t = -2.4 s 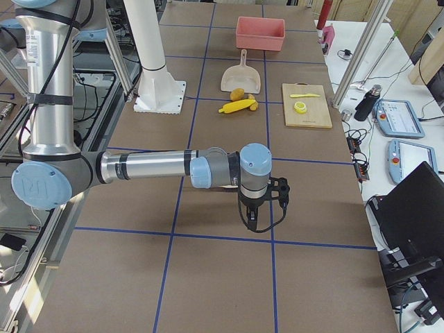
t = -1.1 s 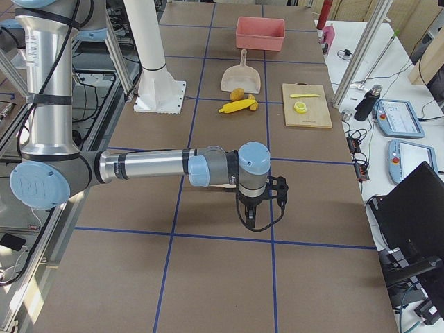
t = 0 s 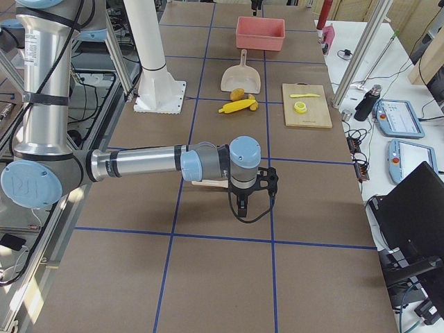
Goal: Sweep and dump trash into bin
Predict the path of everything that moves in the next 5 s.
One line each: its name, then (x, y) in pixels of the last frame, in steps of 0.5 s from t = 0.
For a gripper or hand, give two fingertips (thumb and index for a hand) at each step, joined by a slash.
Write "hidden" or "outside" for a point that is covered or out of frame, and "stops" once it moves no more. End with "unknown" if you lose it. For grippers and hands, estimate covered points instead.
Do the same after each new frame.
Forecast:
beige hand brush with black bristles: (230, 185) (230, 185) (230, 185) (230, 185) (230, 185) (230, 185) (230, 185) (230, 185) (236, 174) (242, 162) (246, 142)
robot's left gripper: (257, 12)/(253, 17) (254, 28)/(246, 33) (254, 35)/(243, 40) (254, 38)/(241, 41) (254, 43)/(241, 45) (252, 52)/(238, 53) (254, 53)/(241, 54) (253, 55)/(239, 56) (250, 58)/(237, 59) stops
robot's right gripper: (241, 189)/(241, 212) (222, 174)/(223, 194) (214, 173)/(217, 191) (212, 172)/(214, 190) (209, 175)/(211, 192) (206, 178)/(208, 191) (207, 179)/(208, 190) (207, 181)/(208, 189) (212, 180)/(213, 185) (221, 161)/(221, 166) (233, 135)/(234, 139)

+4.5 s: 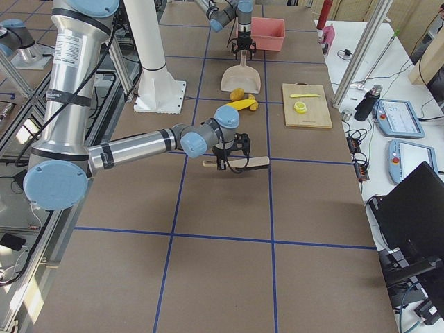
beige hand brush with black bristles: (241, 164) (245, 144) (249, 124) (244, 119) (237, 116) (234, 113) (237, 108) (237, 104) (237, 99) (237, 95) (238, 91)
yellow toy corn cob: (237, 105) (237, 105) (237, 105) (237, 105) (237, 105) (238, 105) (238, 104) (238, 101) (236, 98) (235, 94) (235, 90)
brown toy potato: (237, 94) hidden hidden hidden hidden (237, 94) (237, 94) (236, 93) (235, 90) (234, 88) (234, 82)
tan toy ginger root: (253, 103) (253, 103) (253, 103) (253, 103) (253, 103) (253, 102) (253, 101) (252, 98) (252, 94) (252, 90) (253, 86)
human hand: outside outside outside outside outside outside outside outside outside (406, 16)/(409, 20) (419, 13)/(421, 17)
robot's right gripper: (219, 163)/(220, 168) (233, 137)/(234, 141) (230, 121)/(230, 125) (221, 112)/(221, 115) (213, 112)/(212, 116) (214, 112)/(214, 115) (218, 108)/(218, 111) (220, 102)/(220, 105) (218, 100)/(218, 102) (219, 94)/(218, 97) (220, 90)/(220, 94)

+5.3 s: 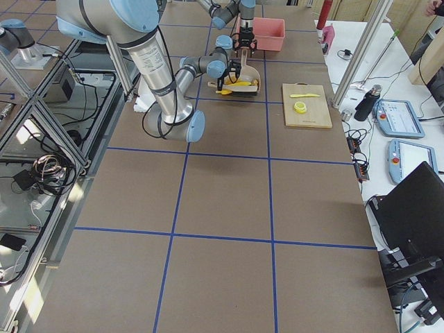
beige hand brush with black bristles: (239, 89) (239, 85) (240, 81) (242, 78) (239, 82) (234, 89) (230, 97) (228, 106) (229, 110) (230, 114) (230, 120)
robot's right gripper: (220, 87)/(219, 91) (219, 82)/(219, 85) (221, 75)/(220, 78) (223, 71)/(222, 75) (222, 70)/(221, 73) (215, 82)/(214, 86) (210, 97)/(210, 100) (208, 106)/(208, 109) (207, 109)/(207, 112) (208, 114)/(209, 117) (209, 118)/(209, 122)

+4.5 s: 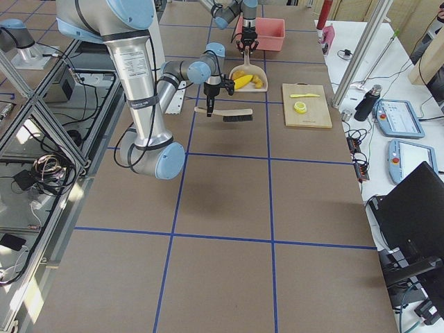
beige hand brush with black bristles: (230, 114) (230, 119) (230, 125) (231, 132) (234, 144) (237, 155) (238, 160) stops
beige dustpan: (248, 76) (249, 76) (250, 76) (254, 74) (261, 66) (269, 59) (272, 45) (271, 27) (266, 18) (259, 12) (259, 6)
yellow toy corn cob: (241, 83) (242, 83) (243, 84) (246, 82) (254, 74) (263, 67) (266, 53) (266, 36) (261, 26) (253, 19) (254, 20)
brown toy potato: (239, 76) (239, 76) (240, 77) (243, 75) (251, 68) (258, 60) (261, 47) (261, 30) (256, 20) (249, 13) (250, 9)
tan toy ginger root: (257, 82) (258, 82) (259, 82) (262, 80) (270, 71) (278, 63) (280, 48) (279, 30) (273, 20) (265, 14) (266, 20)
robot's left gripper: (245, 59)/(245, 59) (246, 59)/(245, 59) (246, 59)/(246, 59) (247, 59)/(246, 59) (247, 58)/(247, 58) (257, 47)/(257, 47) (264, 26)/(263, 26) (260, 9)/(260, 9) outside outside outside
robot's right gripper: (209, 114)/(209, 117) (209, 118)/(209, 121) (209, 122)/(209, 125) (208, 132)/(208, 136) (212, 149)/(213, 153) (215, 158)/(215, 162) (217, 158)/(217, 162) (218, 158)/(218, 162) (218, 158)/(218, 162) (221, 150)/(221, 165) (243, 144)/(243, 160)

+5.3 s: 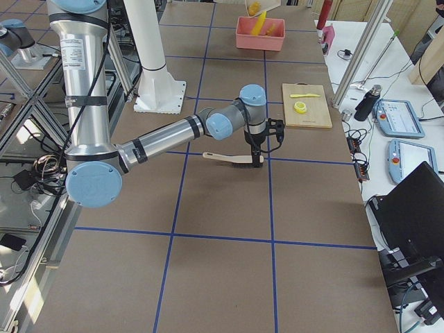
beige dustpan: (262, 3) (259, 8) (257, 14) (254, 20) (248, 42) (242, 63) (240, 70) (240, 75) (239, 81) stops
yellow toy corn cob: (259, 24) (263, 28) (267, 31) (271, 35) stops
robot's left gripper: outside outside outside outside (252, 25)/(252, 25) (247, 43)/(247, 43) (247, 51)/(247, 51) (243, 60)/(243, 60) (241, 61)/(241, 61) (242, 61)/(240, 61) (249, 58)/(235, 57)
robot's right gripper: (256, 149)/(256, 167) (266, 190)/(271, 209) (268, 202)/(271, 223) (272, 196)/(271, 219) (266, 204)/(263, 228) (260, 209)/(257, 234) (256, 213)/(251, 238) (256, 210)/(253, 235) (256, 202)/(258, 225) stops

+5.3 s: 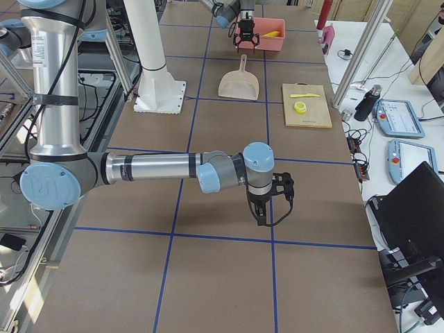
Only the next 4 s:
robot's left gripper: (253, 54)/(239, 54) (273, 31)/(259, 34) (273, 3)/(264, 9) outside outside outside outside stops
robot's right gripper: (258, 199)/(261, 222) (255, 194)/(258, 217) (251, 194)/(253, 217) stops

